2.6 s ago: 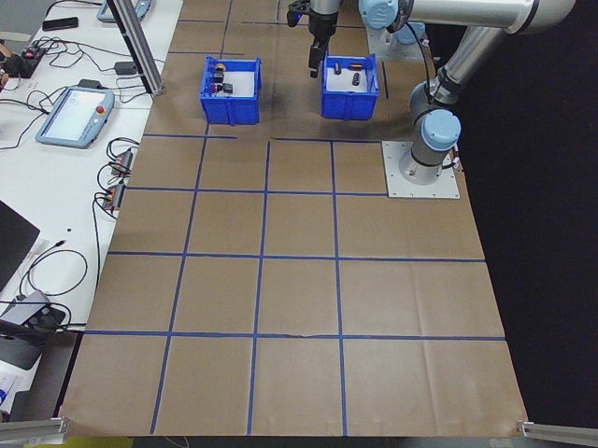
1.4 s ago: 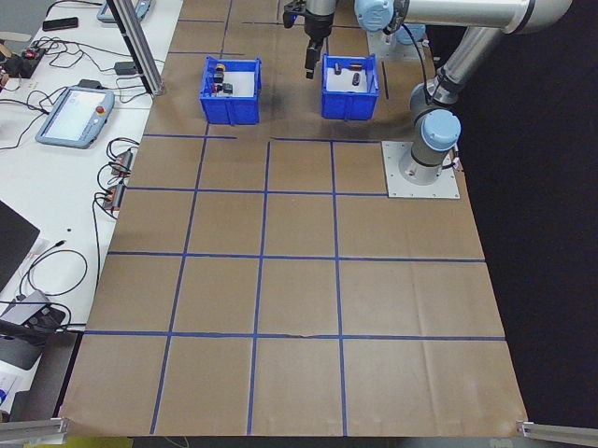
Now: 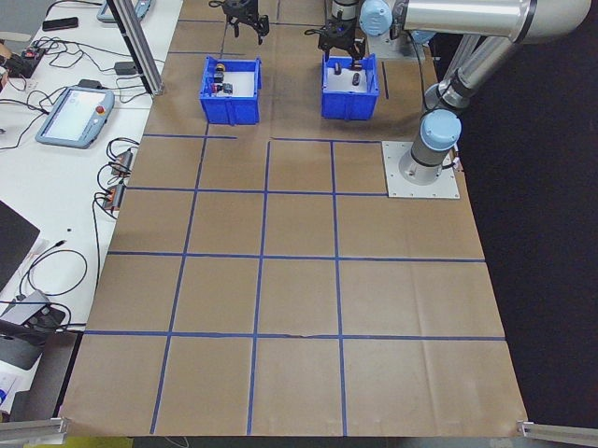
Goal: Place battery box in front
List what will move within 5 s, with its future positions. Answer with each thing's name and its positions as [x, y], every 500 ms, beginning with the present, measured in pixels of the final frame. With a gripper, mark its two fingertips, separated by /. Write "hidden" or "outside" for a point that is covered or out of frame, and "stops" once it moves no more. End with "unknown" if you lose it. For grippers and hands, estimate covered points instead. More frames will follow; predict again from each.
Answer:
blue bin with push buttons: [231, 91] [231, 91] [231, 90] [229, 87] [228, 85] [227, 80] [228, 52] [229, 24] [249, 14] [271, 6] hidden
blue bin with dark batteries: [349, 88] [349, 88] [349, 88] [349, 88] [349, 88] [349, 88] [348, 86] [346, 84] [315, 84] [281, 84] [246, 77]
left gripper: [236, 37]/[260, 44] [238, 58]/[262, 61] [240, 77]/[264, 77] [243, 74]/[261, 74] [246, 71]/[258, 71] [249, 66]/[255, 66] [249, 38]/[255, 38] [249, 11]/[255, 11] outside outside outside
right gripper: [326, 62]/[354, 65] [342, 70]/[367, 73] [356, 78]/[378, 79] [361, 79]/[377, 80] [365, 80]/[376, 80] [369, 80]/[375, 80] [367, 79]/[373, 80] [365, 78]/[371, 79] [336, 78]/[342, 79] [304, 78]/[309, 79] [265, 74]/[271, 75]

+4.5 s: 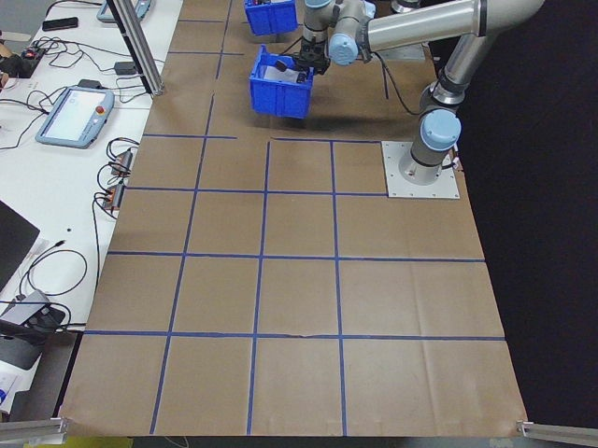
blue bin with push buttons: [271, 6] hidden hidden [281, 3] [283, 4] [285, 6] [297, 27] [306, 47] [310, 61] [314, 70] [316, 73]
blue bin with dark batteries: [281, 84] [246, 77] [230, 77] [225, 81] [225, 84] stops
left gripper: outside outside outside outside outside outside outside [326, 33]/[331, 33] [331, 48]/[337, 48] [332, 52]/[341, 53] [329, 47]/[345, 48]
right gripper: [304, 78]/[309, 79] [265, 74]/[271, 75] [249, 74]/[255, 75] [247, 77]/[252, 78] [245, 79]/[251, 79] [245, 81]/[251, 81] [249, 66]/[266, 71] [264, 56]/[283, 60] [290, 55]/[298, 50] [303, 55]/[305, 47] [302, 57]/[305, 48]

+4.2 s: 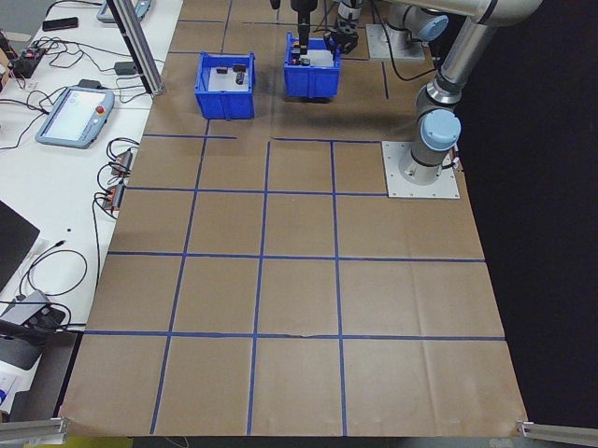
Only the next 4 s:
left gripper: [334, 55]/[339, 55] [331, 50]/[343, 51] [328, 45]/[347, 46] [326, 41]/[349, 43] outside outside outside outside outside

